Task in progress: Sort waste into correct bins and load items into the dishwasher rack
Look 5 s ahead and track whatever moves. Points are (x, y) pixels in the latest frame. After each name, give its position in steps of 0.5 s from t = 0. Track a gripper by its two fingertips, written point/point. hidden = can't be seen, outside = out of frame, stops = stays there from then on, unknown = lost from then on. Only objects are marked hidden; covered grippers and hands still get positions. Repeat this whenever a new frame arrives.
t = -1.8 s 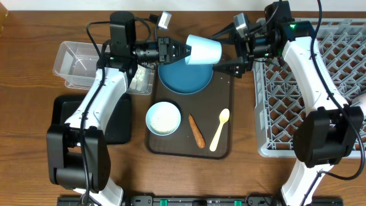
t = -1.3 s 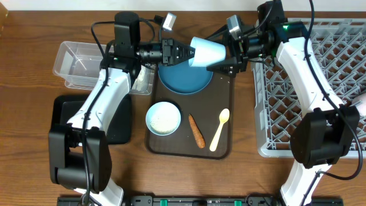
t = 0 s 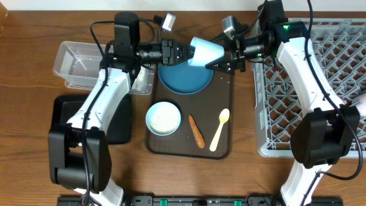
light blue cup: (206, 53) (257, 60) (309, 68) (351, 82) (345, 100) (337, 106) (340, 104) stops
robot's left gripper: (195, 52)/(198, 51) (171, 73)/(178, 70) (133, 72)/(145, 70) (130, 73)/(143, 70) (130, 73)/(143, 70) (130, 73)/(143, 70) (130, 73)/(143, 70) (129, 75)/(145, 72) (121, 81)/(139, 78) stops
robot's right gripper: (206, 65)/(205, 50) (225, 60)/(235, 53) (304, 54)/(323, 58) (343, 81)/(362, 90) (339, 98)/(355, 108) (327, 92)/(352, 109) (327, 86)/(350, 103) (283, 65)/(308, 73) (216, 91)/(241, 87) (204, 121)/(227, 117) (205, 128)/(228, 126)

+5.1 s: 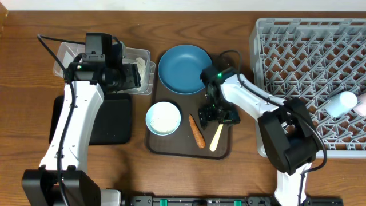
yellow spoon: (220, 129) (217, 129) (217, 126) (216, 123) (228, 115) (262, 98) (273, 99) (270, 111) (269, 118) stops
robot's right gripper: (204, 129)/(227, 127) (213, 126)/(223, 125) (215, 122)/(217, 122) (215, 123)/(216, 122) (218, 98)/(219, 98) (265, 84)/(266, 84) (272, 94)/(273, 94) (265, 101)/(277, 101) (259, 73)/(272, 72) (214, 61)/(226, 57) (209, 68)/(214, 67)

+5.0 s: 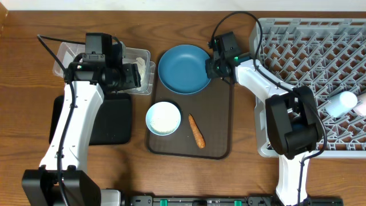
dark blue plate: (185, 69) (189, 71) (229, 31) hidden hidden hidden hidden hidden hidden hidden (359, 41)
robot's right gripper: (209, 68)/(214, 67) (215, 64)/(215, 64) (264, 18)/(264, 18) outside outside outside outside outside (357, 39)/outside (295, 38)/(314, 34) (226, 65)/(244, 57)

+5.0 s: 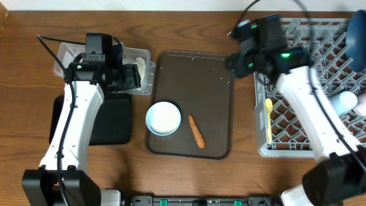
light blue bowl: (163, 118) (163, 118) (163, 118) (163, 118) (163, 117) (163, 116) (162, 113) (132, 100) (103, 103) (101, 106) (101, 108)
white rice: (164, 120) (164, 120) (164, 120) (164, 120) (164, 119) (164, 119) (162, 115) (132, 102) (102, 105) (98, 117) (100, 127)
robot's left gripper: (121, 82)/(139, 78) (123, 88)/(141, 85) (135, 93)/(153, 91) (163, 105)/(181, 104) (170, 113)/(186, 111) (176, 115)/(181, 114) (177, 112)/(178, 112) (145, 93)/(146, 93) (114, 91)/(115, 91) (105, 99)/(106, 99) (99, 98)/(99, 98)
robot's right gripper: (226, 65)/(244, 57) (197, 96)/(215, 85) (196, 92)/(215, 84) (223, 78)/(245, 76) stops

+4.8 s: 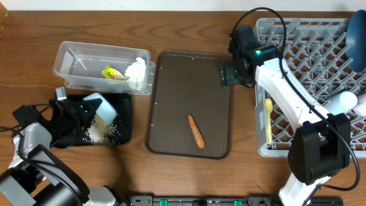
light blue bowl: (100, 108) (102, 107) (101, 105) (95, 100) (94, 99) (102, 93) (136, 79) (174, 74) (190, 80) (198, 85) (197, 85)
robot's left gripper: (101, 100)/(101, 100) (98, 97)/(98, 97) (97, 96)/(97, 95) (95, 93)/(95, 93) (94, 93)/(94, 93) (105, 88)/(105, 88) (149, 74)/(149, 74) (190, 73)/(191, 74) (202, 82)/(207, 83) (183, 90)/(193, 91) (143, 96)/(155, 92)
robot's right gripper: (224, 79)/(246, 77) (224, 80)/(246, 77) (224, 80)/(246, 77) (224, 80)/(246, 77) (224, 80)/(246, 77) (224, 80)/(246, 77) (224, 80)/(246, 77) (234, 63)/(258, 62) (236, 62)/(260, 61) (235, 62)/(261, 61) (220, 64)/(243, 62)

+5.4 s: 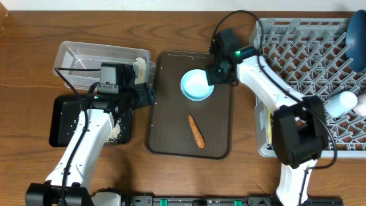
light blue bowl: (197, 85) (197, 84) (198, 84) (198, 84) (198, 84) (204, 75) (213, 60) hidden (335, 43) (337, 44) (340, 45)
robot's right gripper: (208, 79)/(220, 77) (212, 79)/(213, 79) (213, 80)/(213, 80) (211, 81)/(215, 80) (212, 81)/(214, 80) (213, 80)/(213, 80) (272, 15)/(272, 15) (338, 18)/(338, 18) (340, 35)/(340, 35) (339, 42)/(339, 42) (346, 38)/(346, 38)

